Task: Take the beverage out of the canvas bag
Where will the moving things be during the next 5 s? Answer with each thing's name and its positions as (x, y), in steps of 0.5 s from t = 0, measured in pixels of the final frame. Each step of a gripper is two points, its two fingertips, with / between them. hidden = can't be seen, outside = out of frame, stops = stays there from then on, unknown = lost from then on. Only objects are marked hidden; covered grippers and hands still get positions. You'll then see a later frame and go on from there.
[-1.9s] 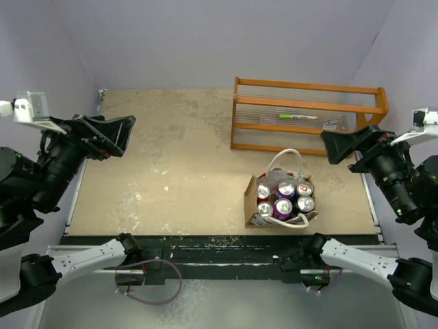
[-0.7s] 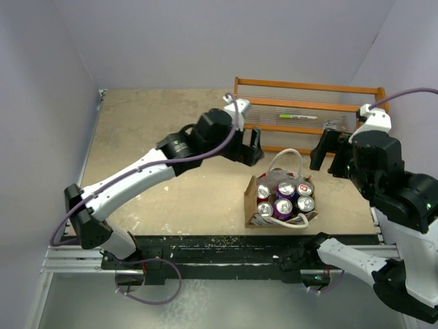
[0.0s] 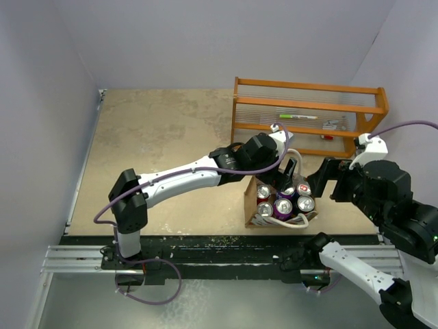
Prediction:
red cola can: (263, 195) (263, 195) (263, 194) (262, 193) (261, 192) (262, 186) stops
red cola can: (264, 211) (264, 211) (264, 211) (263, 210) (263, 209) (258, 200) stops
robot's left gripper: (271, 172)/(291, 184) (254, 166)/(276, 178) (240, 183)/(262, 193) (243, 188)/(256, 194) (248, 184)/(249, 185) (248, 173)/(248, 173) (247, 168)/(259, 175) (261, 173)/(274, 183) (261, 172)/(276, 183) (259, 173)/(275, 185) (256, 176)/(272, 189)
robot's right gripper: (308, 175)/(338, 175) (287, 161)/(316, 157) (277, 157)/(303, 150) (277, 157)/(296, 152) (290, 153)/(290, 153) (292, 152)/(292, 152) (293, 155)/(297, 154) (301, 151)/(314, 151) (318, 151)/(333, 153) (318, 150)/(336, 152) (313, 148)/(343, 150)

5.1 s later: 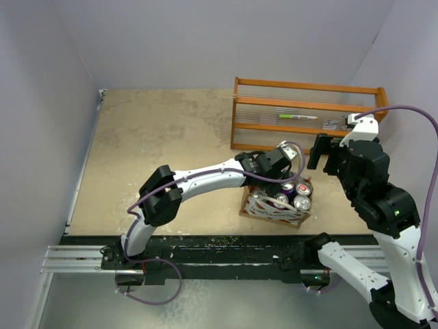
red cola can: (263, 186) (263, 186) (262, 184) (262, 181) (261, 176) (255, 166) (235, 146) (204, 141) (175, 137) (173, 137) (171, 137)
robot's left gripper: (256, 176)/(272, 189) (257, 178)/(270, 189) (257, 175)/(270, 187) (257, 169)/(271, 180) (257, 164)/(274, 172) (248, 155)/(267, 158) (223, 135)/(242, 135) (192, 137)/(210, 139) (166, 133)/(182, 130) (162, 135)/(177, 132) (159, 137)/(180, 132)
robot's right gripper: (312, 148)/(344, 150) (313, 148)/(345, 150) (316, 147)/(348, 150) (320, 153)/(351, 159) (315, 160)/(345, 166) (309, 170)/(337, 176) (302, 170)/(329, 176) (290, 164)/(316, 168) (290, 161)/(317, 163) (290, 158)/(318, 158) (296, 154)/(325, 155)

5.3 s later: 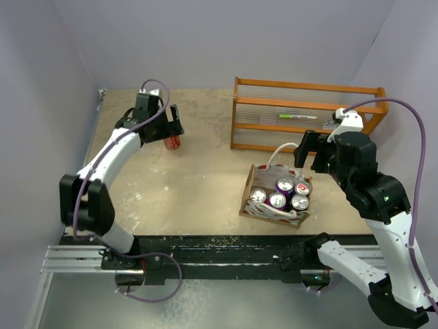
robot's left gripper: (161, 137)/(182, 132) (191, 201)/(210, 199) (239, 183)/(259, 190) (254, 180)/(269, 194) (258, 178)/(271, 194) (260, 180)/(273, 195) (262, 177)/(275, 193) (257, 182)/(268, 199) (257, 184)/(266, 203) (254, 188)/(264, 208) (253, 192)/(262, 209)
robot's right gripper: (296, 149)/(325, 152) (287, 169)/(310, 177) (298, 178)/(321, 189) (307, 174)/(331, 184) (304, 172)/(329, 181) (307, 166)/(335, 173) (320, 159)/(350, 166) (322, 158)/(352, 165) (322, 159)/(353, 165) (322, 159)/(354, 163) (321, 157)/(353, 160)

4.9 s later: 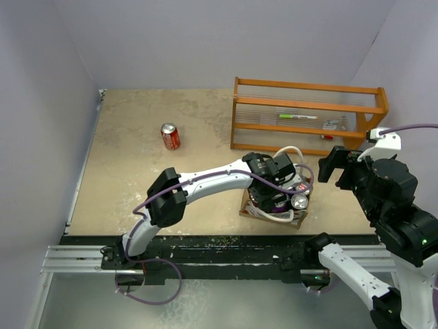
red cola can: (257, 199) (256, 197) (255, 193) (253, 183) (220, 179) (186, 175) (171, 157) (169, 151) stops
robot's left gripper: (253, 191)/(262, 209) (253, 192)/(261, 207) (253, 184)/(264, 199) (247, 173)/(263, 182) (223, 157)/(242, 163) (177, 168)/(196, 173) (157, 148)/(174, 149) (162, 147)/(178, 146) (160, 147)/(178, 145) (163, 142)/(185, 138) (183, 172)/(204, 167)
robot's right gripper: (321, 157)/(353, 161) (322, 156)/(355, 160) (327, 154)/(358, 160) (324, 158)/(352, 166) (323, 165)/(350, 173) (318, 167)/(345, 175) (307, 160)/(335, 168) (299, 153)/(328, 156) (297, 151)/(327, 151) (300, 151)/(329, 151) (305, 163)/(333, 167)

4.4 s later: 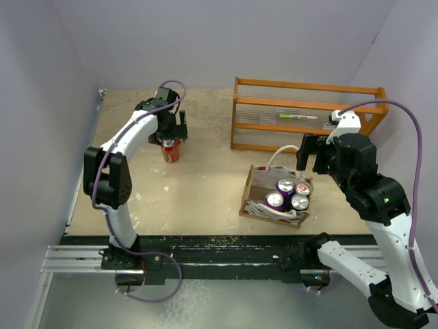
purple soda can: (274, 203) (274, 203) (274, 203) (274, 203) (274, 203) (274, 203) (274, 203) hidden hidden (248, 181) (208, 170)
robot's left gripper: (161, 143)/(183, 140) (183, 167)/(205, 162) (224, 195)/(246, 198) (261, 186)/(283, 199) (265, 175)/(284, 190) (263, 186)/(282, 202) (262, 193)/(282, 207) (260, 198)/(278, 211) (258, 196)/(272, 207) (246, 168)/(264, 177) (187, 176)/(206, 180)
robot's right gripper: (299, 151)/(329, 151) (304, 161)/(332, 164) (312, 177)/(338, 183) (316, 178)/(343, 185) (322, 171)/(352, 177) (323, 171)/(353, 178) (323, 171)/(353, 178) (324, 171)/(353, 178) (325, 174)/(354, 181) (320, 177)/(348, 183) (313, 179)/(339, 186)

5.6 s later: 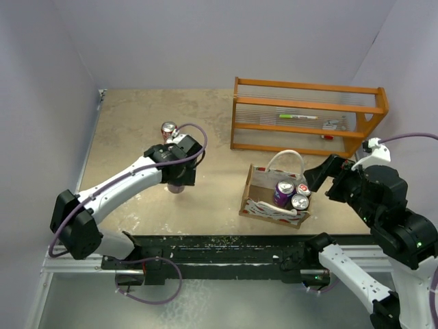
purple soda can: (176, 182) (170, 167) (170, 165) (171, 163) (171, 163) (170, 162) hidden hidden hidden (170, 162) (170, 162)
robot's left gripper: (168, 179)/(186, 181) (161, 164)/(178, 164) (162, 163)/(178, 162) (163, 163)/(179, 162) (161, 161)/(183, 157) (166, 190)/(185, 182) (222, 182)/(243, 181) (261, 176)/(280, 186) (278, 183)/(295, 196) (288, 198)/(307, 211) (288, 197)/(306, 209)
robot's right gripper: (306, 169)/(332, 177) (304, 163)/(331, 170) (305, 161)/(333, 168) (305, 161)/(334, 167) (306, 158)/(335, 164) (305, 174)/(329, 181) (308, 181)/(332, 190) (316, 182)/(341, 192) (323, 179)/(349, 190) (324, 179)/(351, 190) (325, 182)/(352, 192)

